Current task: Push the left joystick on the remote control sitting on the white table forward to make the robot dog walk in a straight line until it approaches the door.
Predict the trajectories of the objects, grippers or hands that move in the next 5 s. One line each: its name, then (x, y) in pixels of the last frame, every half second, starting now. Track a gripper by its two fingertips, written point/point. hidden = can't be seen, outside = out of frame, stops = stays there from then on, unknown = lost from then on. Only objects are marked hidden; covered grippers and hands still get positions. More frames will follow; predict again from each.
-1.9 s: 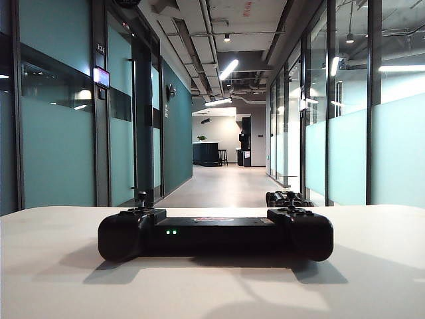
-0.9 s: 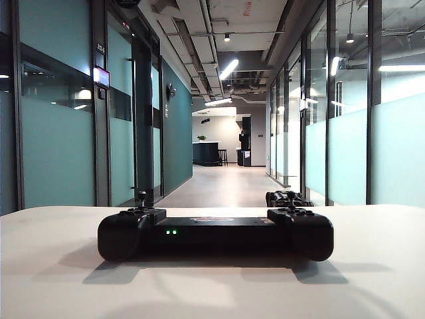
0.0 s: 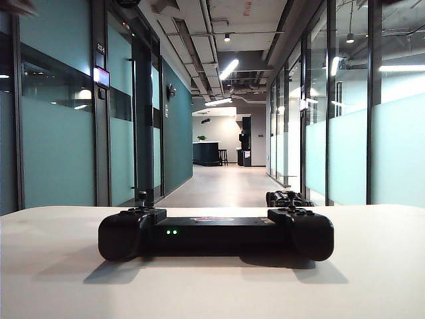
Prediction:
black remote control: (216, 233) (216, 233) (216, 233) (216, 233) (216, 233) (216, 233) (218, 227) (229, 231) (234, 232) stops
robot's left gripper: (38, 14)/(38, 14) (93, 44)/(93, 44) (104, 52)/(104, 52) (104, 52)/(104, 52) (106, 51)/(106, 51) (108, 50)/(108, 50) (112, 53)/(112, 53) (139, 138)/(139, 138) (154, 182)/(154, 182) (161, 202)/(161, 202) (166, 205)/(166, 205)
robot's right gripper: (390, 2)/(392, 2) (320, 79)/(322, 80) (262, 146)/(323, 166) (283, 207)/(344, 214) (272, 236)/(331, 241) (270, 252)/(324, 256) (280, 252)/(319, 257) (296, 254)/(336, 258) stops

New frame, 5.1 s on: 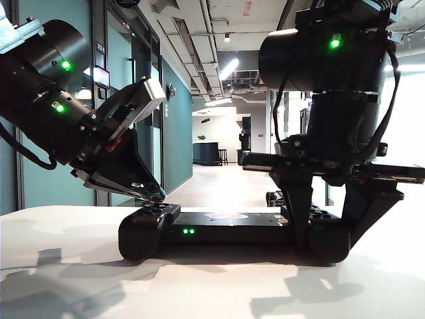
black robot dog: (287, 201) (287, 201) (287, 201) (285, 199) (285, 197) (286, 193) (286, 189) (284, 185) (276, 182) (270, 180) (269, 180)
robot's left gripper: (168, 204)/(168, 204) (172, 200)/(172, 200) (173, 200)/(173, 200) (174, 200)/(174, 200) (174, 200)/(174, 200) (174, 201)/(174, 201) (174, 201)/(174, 201) (168, 200)/(168, 200) (168, 186)/(168, 186) (185, 67)/(185, 67) outside
robot's right gripper: (299, 255)/(339, 258) (300, 255)/(339, 258) (299, 255)/(339, 258) (299, 255)/(339, 258) (300, 255)/(339, 258) (300, 255)/(339, 258) (300, 255)/(339, 258) (300, 255)/(339, 258) (300, 256)/(340, 258) (300, 256)/(340, 258) (287, 258)/(353, 260)

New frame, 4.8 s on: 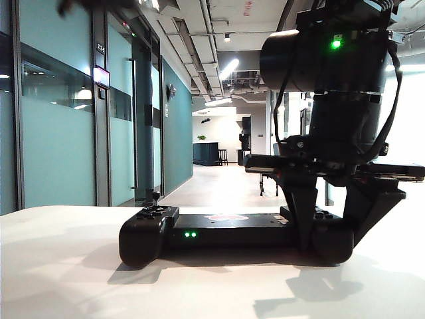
robot's left gripper: outside outside outside outside (17, 11)/(17, 11) (10, 30)/(10, 30) outside outside outside outside outside
robot's right gripper: (301, 256)/(340, 258) (289, 228)/(348, 229) (331, 111)/(334, 111) (322, 24)/(323, 24) (322, 34)/(324, 34) stops

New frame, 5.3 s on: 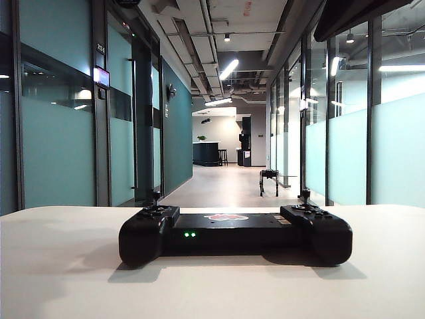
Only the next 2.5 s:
robot's right gripper: (322, 33)/(324, 34) (332, 40)/(334, 40) outside outside outside outside

